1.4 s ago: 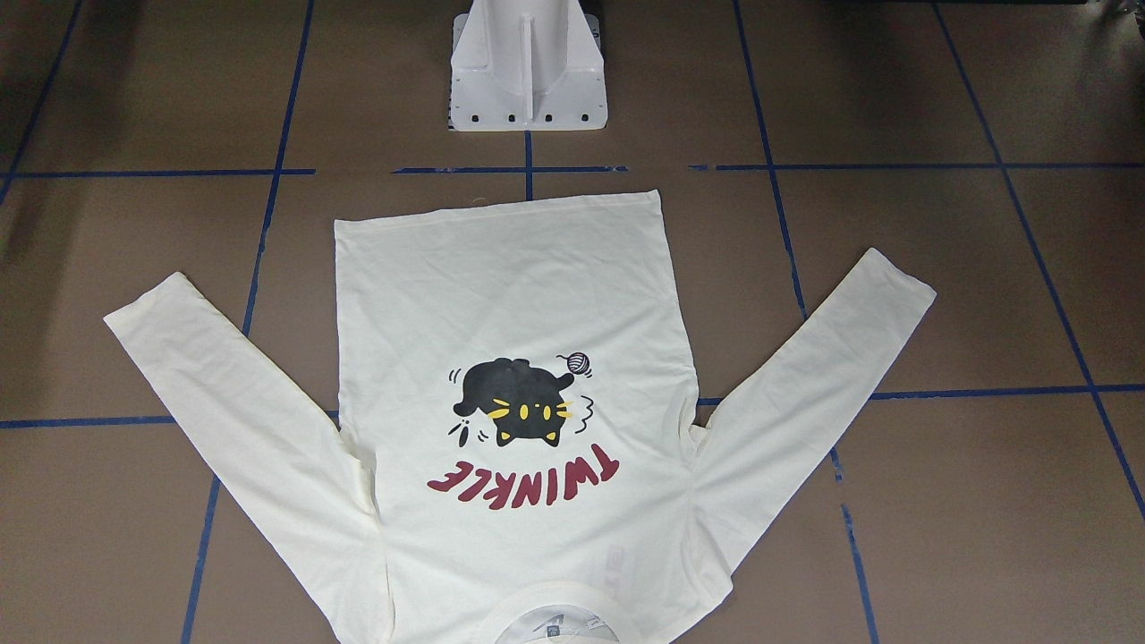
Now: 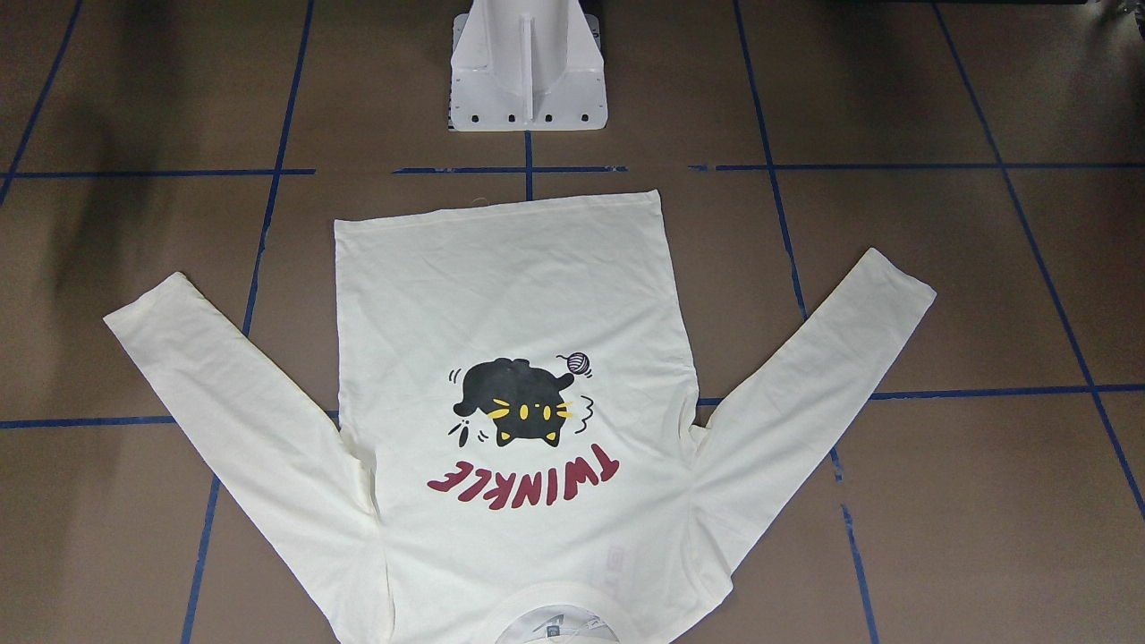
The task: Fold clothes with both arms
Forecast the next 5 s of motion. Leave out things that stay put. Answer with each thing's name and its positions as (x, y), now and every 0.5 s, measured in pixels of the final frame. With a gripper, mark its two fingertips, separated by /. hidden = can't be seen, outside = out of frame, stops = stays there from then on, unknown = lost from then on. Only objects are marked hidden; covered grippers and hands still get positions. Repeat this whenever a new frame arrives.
white long-sleeve shirt: (519, 431) (519, 431) (519, 431) (519, 431) (519, 431) (519, 431) (519, 431) (520, 431) (531, 433) (543, 433) (558, 429)
robot's right gripper: (47, 320)/outside (145, 303)/(86, 308) (168, 300)/(109, 300) (182, 302)/(123, 299) (178, 303)/(130, 300) (174, 303)/(139, 301) (166, 302)/(164, 301) (188, 308)/(187, 308) (266, 374)/(264, 374) (441, 435)/(439, 436) (642, 452)/(640, 453)

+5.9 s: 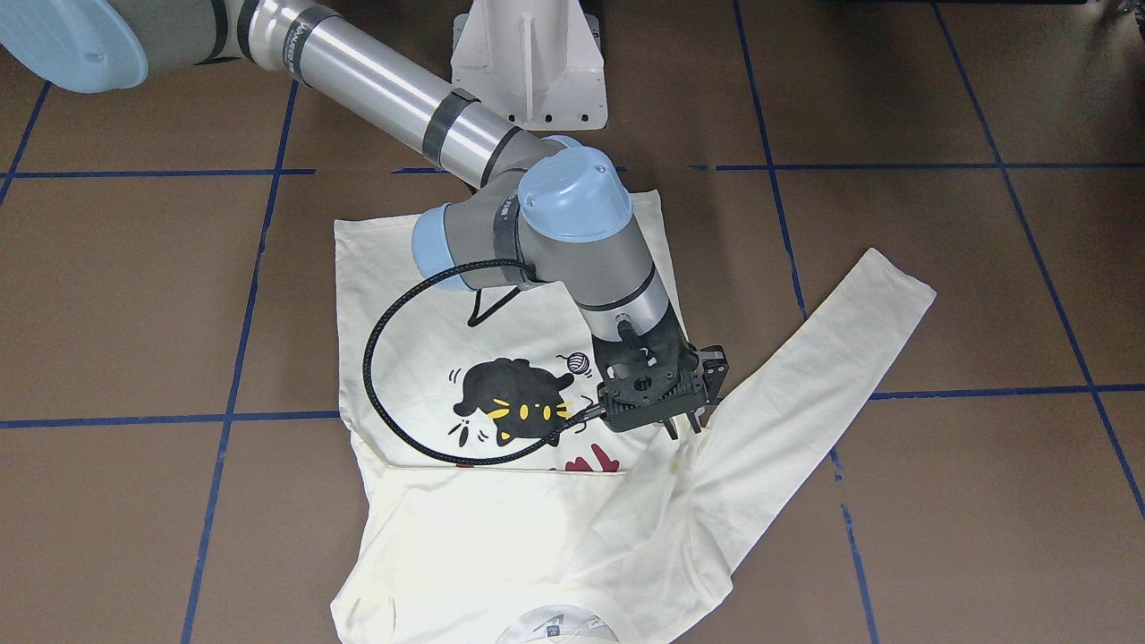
robot's left gripper: outside outside outside/(1095, 278) (1026, 242)/(979, 255) (955, 246)/(916, 268) (948, 263)/(911, 286) (928, 262)/(891, 284) (923, 264)/(887, 285) (917, 266)/(884, 285) (913, 268)/(884, 284) (902, 274)/(888, 282)
robot's right gripper: (727, 422)/(683, 436) (728, 406)/(651, 427) (589, 395)/(511, 403) (382, 364)/(301, 371) (245, 350)/(163, 360) (234, 344)/(153, 354) (235, 344)/(154, 354) (236, 344)/(155, 353) (235, 343)/(154, 353) (240, 336)/(159, 347) (240, 335)/(160, 345)

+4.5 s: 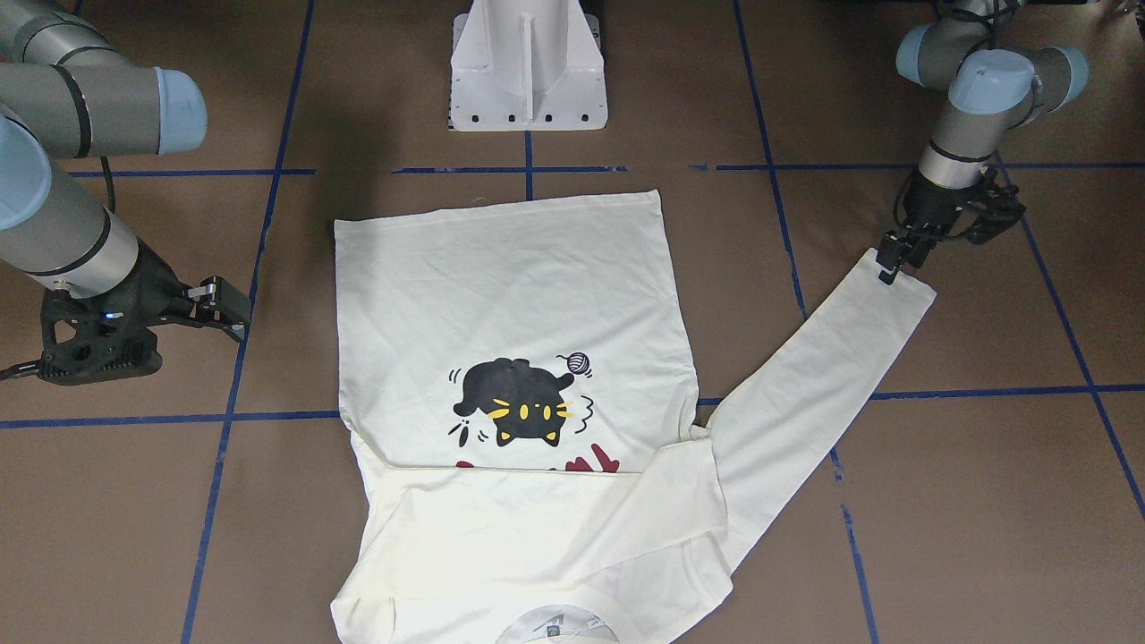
white long-sleeve shirt: (558, 428) (558, 428) (558, 428) (554, 429) (550, 430) (545, 431) (532, 431) stops
robot's left gripper: (912, 268)/(884, 284) (902, 274)/(888, 282) (893, 277)/(892, 278) (873, 265)/(872, 266) (832, 290)/(831, 290) (715, 338)/(714, 338) (543, 368)/(541, 368) (457, 414)/(454, 414) (398, 454)/(395, 454) (404, 439)/(335, 445) (481, 406)/(410, 409)
robot's right gripper: (240, 336)/(159, 347) (240, 335)/(160, 345) (239, 335)/(159, 346) (228, 332)/(148, 341) (186, 293)/(108, 299) (161, 266)/(83, 270) (155, 264)/(77, 267) (157, 265)/(79, 268) (162, 266)/(84, 269) (174, 269)/(97, 272) (271, 268)/(200, 268)

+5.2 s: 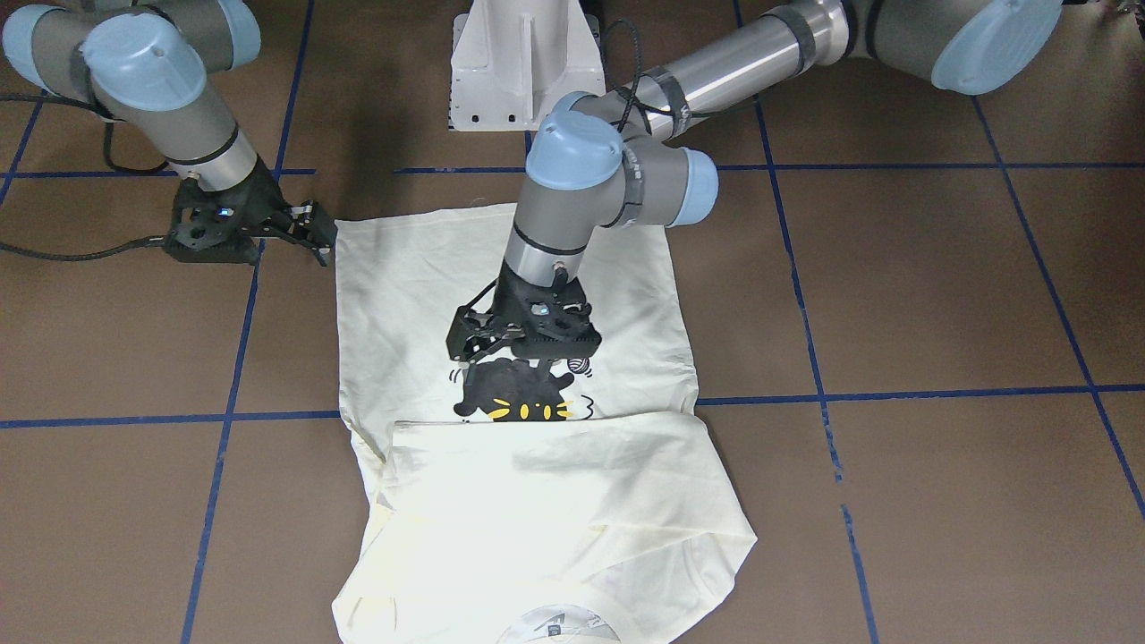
robot's left gripper: (530, 383)/(461, 385) (638, 300)/(567, 295) (647, 284)/(576, 277) (645, 280)/(574, 272) (644, 277)/(572, 268) (644, 276)/(572, 267) (643, 278)/(572, 269) (643, 278)/(572, 269) (650, 279)/(579, 271) (666, 264)/(601, 262) (647, 194)/(600, 203)
robot's right gripper: (321, 264)/(255, 263) (375, 240)/(317, 237) (382, 236)/(327, 232) (380, 237)/(328, 233) (370, 235)/(344, 233) (362, 223)/(343, 222) (358, 228)/(338, 227) (352, 235)/(338, 233) (347, 234)/(346, 234) (351, 232)/(350, 232) (357, 222)/(356, 221)

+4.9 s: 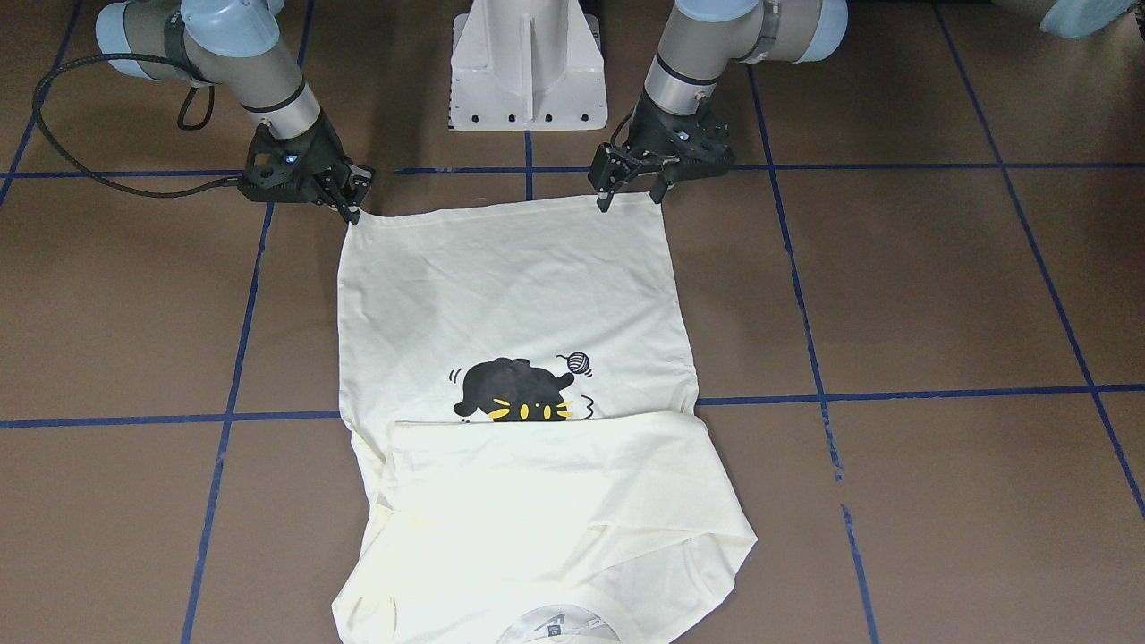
white long-sleeve shirt: (531, 431) (531, 431) (531, 431) (531, 431) (531, 431) (531, 431) (531, 428) (527, 416) (512, 358) (502, 316) (504, 323)
robot's left gripper: (649, 201)/(601, 208) (653, 190)/(608, 201) (664, 196)/(621, 208) (666, 201)/(628, 212) (664, 204)/(638, 212) (654, 206)/(646, 209) (651, 203)/(650, 204) (664, 179)/(664, 179) (648, 127)/(647, 127) (642, 84)/(641, 84) (641, 94)/(640, 94)
robot's right gripper: (357, 222)/(356, 222) (354, 224)/(353, 224) (353, 225)/(352, 225) (352, 226)/(351, 226) (350, 227)/(349, 227) (349, 228)/(348, 228) (348, 225)/(346, 225) (343, 198)/(342, 198) (331, 131)/(330, 131) (328, 93)/(327, 94) (334, 161)/(333, 161)

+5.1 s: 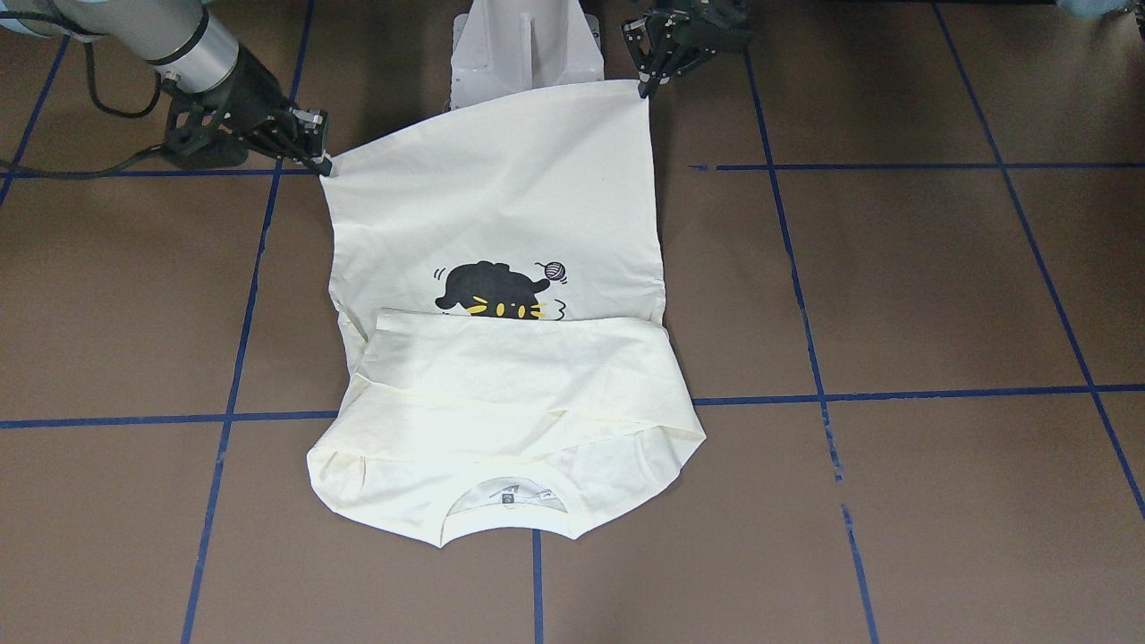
white long-sleeve shirt: (504, 324) (507, 362) (507, 393) (507, 407) stops
robot's left gripper: (643, 99)/(642, 99) (676, 169)/(675, 169) (702, 250)/(700, 250) (710, 370)/(709, 371) (738, 432)/(737, 432) (733, 448)/(732, 448) (725, 451)/(722, 451) (737, 445)/(700, 452) (752, 413)/(688, 421) (748, 394)/(682, 401) (747, 393)/(680, 399)
robot's right gripper: (330, 172)/(329, 172) (291, 274)/(290, 274) (296, 369)/(294, 369) (301, 449)/(299, 448) (296, 478)/(294, 478) (311, 492)/(309, 491) (329, 493)/(327, 492) (348, 488)/(308, 480) (365, 402)/(304, 397) (361, 344)/(304, 341) (366, 335)/(335, 334)

